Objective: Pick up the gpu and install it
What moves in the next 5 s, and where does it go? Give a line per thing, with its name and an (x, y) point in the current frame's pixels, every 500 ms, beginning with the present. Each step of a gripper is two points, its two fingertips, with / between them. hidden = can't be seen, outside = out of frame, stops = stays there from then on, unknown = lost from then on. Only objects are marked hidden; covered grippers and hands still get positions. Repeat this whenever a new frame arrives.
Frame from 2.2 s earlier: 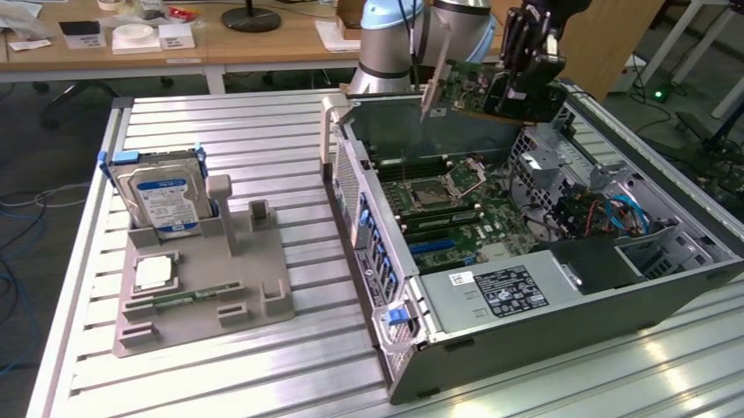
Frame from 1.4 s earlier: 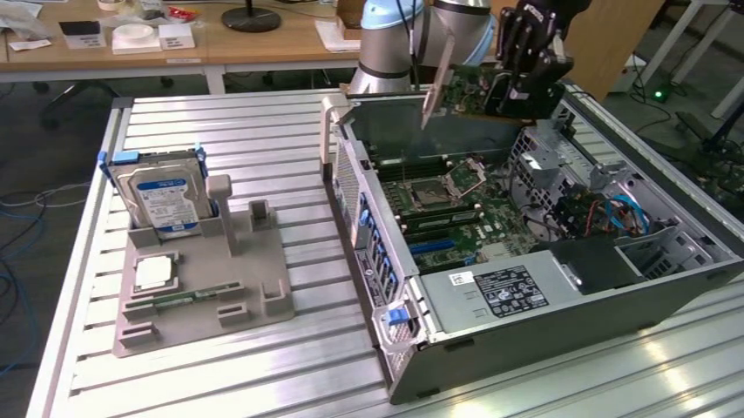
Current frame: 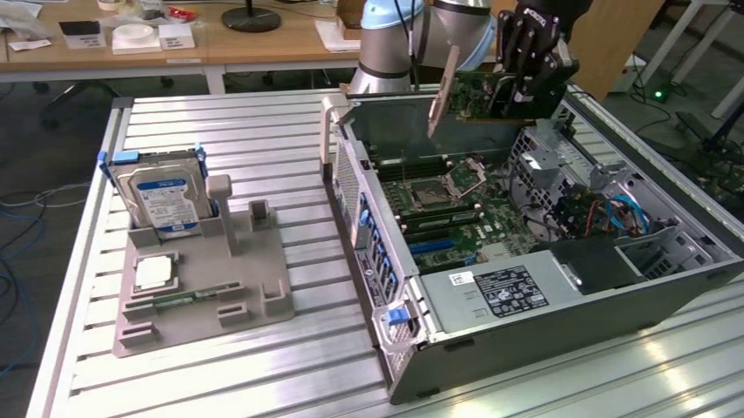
graphics card: (498, 93) (498, 93) (497, 95) (496, 99) (495, 103) (493, 107) (492, 111) (490, 116) (488, 120) (486, 125) (485, 128)
gripper: (503, 106)/(509, 115) (503, 106)/(509, 115) (501, 107)/(508, 116) (500, 109)/(507, 118) (500, 113)/(507, 122) (498, 118)/(505, 127) (497, 122)/(503, 131) (495, 127)/(501, 136) (493, 131)/(499, 140) (492, 135)/(498, 144) (490, 139)/(496, 147)

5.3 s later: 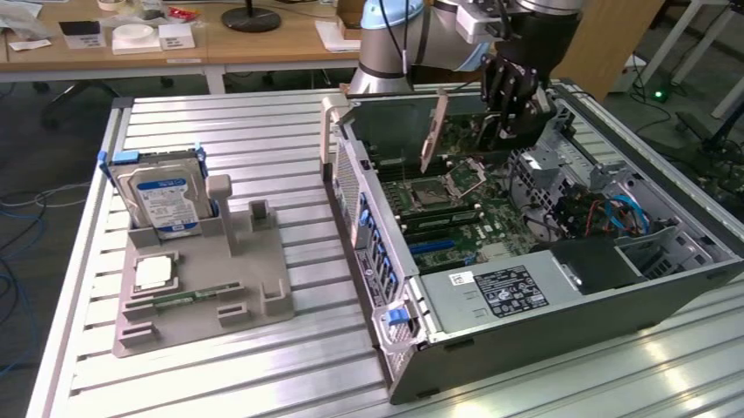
graphics card: (485, 130) (484, 131) (482, 133) (479, 136) (476, 140) (473, 144) (471, 148) (468, 152) (466, 155) (464, 159) (466, 165)
gripper: (489, 139)/(496, 148) (489, 140)/(495, 149) (489, 140)/(495, 149) (487, 141)/(494, 150) (482, 146)/(488, 155) (478, 150)/(484, 159) (477, 153)/(483, 162) (478, 158)/(484, 167) (470, 162)/(476, 171) (469, 166)/(475, 175) (472, 173)/(478, 183)

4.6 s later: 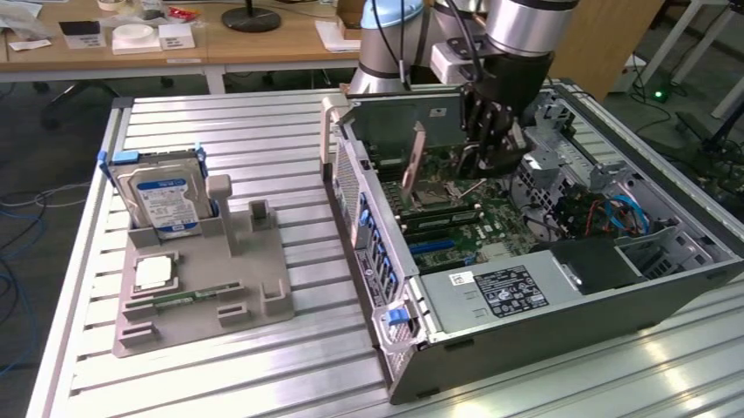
graphics card: (464, 160) (467, 166) (463, 173) (458, 179) (455, 184) (453, 186) (452, 189) (450, 191) (449, 193) (447, 196) (445, 199)
gripper: (469, 167)/(475, 177) (473, 174)/(479, 184) (468, 179)/(474, 189) (464, 184)/(470, 194) (462, 189)/(468, 199) (458, 194)/(463, 204) (457, 196)/(462, 206) (456, 198)/(462, 207) (455, 199)/(461, 209) (454, 203)/(460, 212) (453, 206)/(458, 216)

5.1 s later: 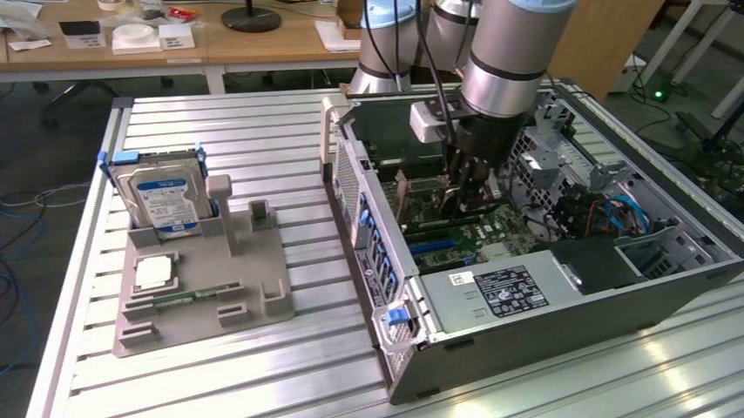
graphics card: (445, 200) (442, 203) (440, 206) (438, 209) (438, 211) (437, 213) (437, 214) (436, 216) (434, 217) stops
gripper: (452, 207)/(457, 217) (449, 210)/(454, 220) (447, 215)/(452, 224) (446, 217)/(451, 227) (445, 220)/(450, 230) (445, 220)/(450, 230) (445, 221)/(450, 231) (444, 224)/(449, 233) (442, 225)/(447, 235) stops

